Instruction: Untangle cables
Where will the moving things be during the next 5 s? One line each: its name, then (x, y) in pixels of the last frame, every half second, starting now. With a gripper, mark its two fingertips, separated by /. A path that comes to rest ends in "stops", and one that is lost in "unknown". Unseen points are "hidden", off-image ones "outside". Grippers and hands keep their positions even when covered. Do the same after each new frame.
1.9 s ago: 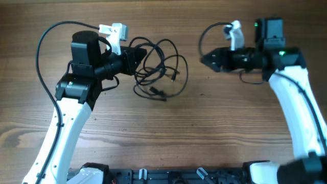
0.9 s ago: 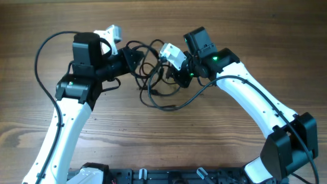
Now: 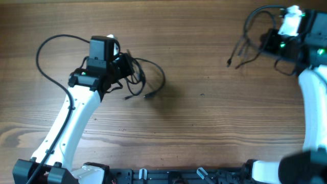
black cable: (249, 45) (294, 60) (320, 77) (318, 89) stops
black cable: (143, 77) (152, 79) (157, 79) (160, 75) (163, 70) (160, 68) (160, 67) (174, 60) (180, 60) (173, 66) (173, 66)
short black cable: (133, 76) (142, 76) (148, 75) (151, 70) (154, 64) (151, 63) (151, 60) (163, 54) (168, 57) (161, 67) (161, 67)
robot's left gripper: (128, 64)/(128, 64) (145, 67)/(145, 67) (146, 65)/(146, 65) (163, 53)/(164, 53) (153, 51)/(153, 51) (143, 45)/(144, 45) (141, 41)/(141, 40) (139, 52)/(141, 44) (118, 64)/(135, 53) (129, 75)/(144, 69) (139, 80)/(145, 68)
robot's right gripper: (262, 37)/(263, 38) outside (310, 52)/(326, 71) (253, 44)/(268, 51) (169, 53)/(182, 49) (169, 55)/(181, 54) (162, 62)/(172, 59) (169, 53)/(170, 53) (174, 56)/(174, 56) (170, 62)/(170, 62) (171, 62)/(171, 62)

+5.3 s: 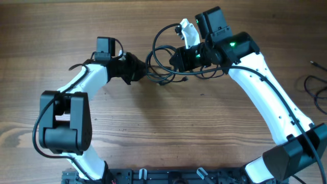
black cable: (173, 66) (197, 54) (231, 57) (220, 66) (209, 67) (202, 64) (193, 61) (185, 58) (185, 63) (192, 74) (199, 84)
short black cable: (162, 67) (151, 64) (146, 59) (132, 72) (142, 83) (148, 86) (147, 84) (146, 82) (149, 82) (154, 81) (160, 81)
robot's left gripper: (150, 71)/(151, 67) (132, 72)/(132, 72) (105, 51)/(105, 51) (47, 60)/(47, 60) (104, 55)/(104, 55) (121, 66)/(122, 66) (110, 63)/(112, 62) (110, 65)/(113, 64) (138, 62)/(149, 60) (164, 63)/(170, 63) (172, 49)/(179, 46)
robot's right gripper: (171, 62)/(171, 62) (232, 32)/(232, 32) (306, 46)/(307, 46) (308, 54)/(308, 54) (250, 40)/(250, 40) (234, 41)/(252, 42) (185, 91)/(194, 78) (179, 72)/(179, 71) (185, 50)/(185, 50) (185, 54)/(185, 54) (177, 59)/(177, 59)

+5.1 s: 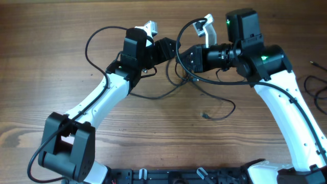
black cable: (200, 86) (199, 86) (186, 80) (159, 67) (148, 63) (143, 64) (153, 66) (195, 59) (268, 59) (303, 64) (315, 63)
short black cable: (161, 81) (157, 80) (154, 69) (152, 45) (147, 35) (144, 33) (143, 38) (141, 46) (110, 60) (110, 67) (142, 64)
robot's left gripper: (171, 48)/(180, 44) (171, 67)/(185, 65) (172, 61)/(172, 61) (155, 43)/(155, 43) (135, 6)/(135, 6) outside outside (87, 30)/(87, 30) (23, 65)/(23, 65) (94, 54)/(94, 54) (141, 61)/(141, 61)
robot's right gripper: (177, 59)/(177, 59) (188, 54)/(197, 54) (191, 55)/(197, 54) (176, 57)/(181, 56) (169, 55)/(175, 53) (149, 53)/(160, 48) (139, 57)/(146, 59) (229, 41)/(230, 41) (319, 46)/(320, 46) outside (320, 37)/outside

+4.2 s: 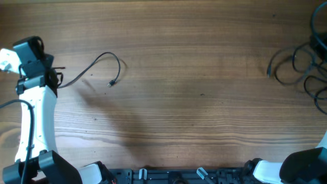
black cable: (296, 64) (308, 63) (320, 63) (325, 62) (325, 62) (325, 62) (325, 62) (325, 62) hidden hidden hidden
short black cable: (91, 68) (123, 66) (155, 63) (166, 70) (161, 76) (190, 77) (220, 78) (218, 82) (233, 51) (279, 38) (314, 46)
robot's left gripper: (34, 64)/(34, 64) (122, 58)/(122, 58) (152, 42)/(153, 42) (146, 91)/(168, 83) (66, 71)/(81, 50) (70, 74)/(84, 53) (72, 76)/(86, 54) stops
robot's right gripper: (313, 35)/(313, 35) outside (266, 25)/(284, 37) (203, 34)/(222, 36) (141, 69)/(156, 60) (154, 69)/(154, 69) (215, 66)/(225, 70) (218, 71)/(234, 66) (218, 58)/(218, 58) outside (312, 49)/(324, 70)

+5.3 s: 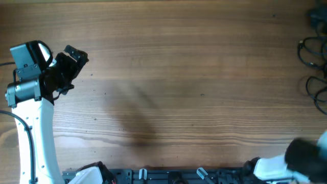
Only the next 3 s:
robot's left gripper: (72, 76)/(86, 55) (72, 76)/(86, 55) (72, 76)/(86, 55) (73, 76)/(86, 55) (73, 76)/(86, 55) (85, 75)/(111, 74) (93, 98)/(117, 98)
robot's right gripper: (305, 12)/outside (244, 46)/(274, 43) (242, 83)/(275, 74) (234, 94)/(260, 91) stops

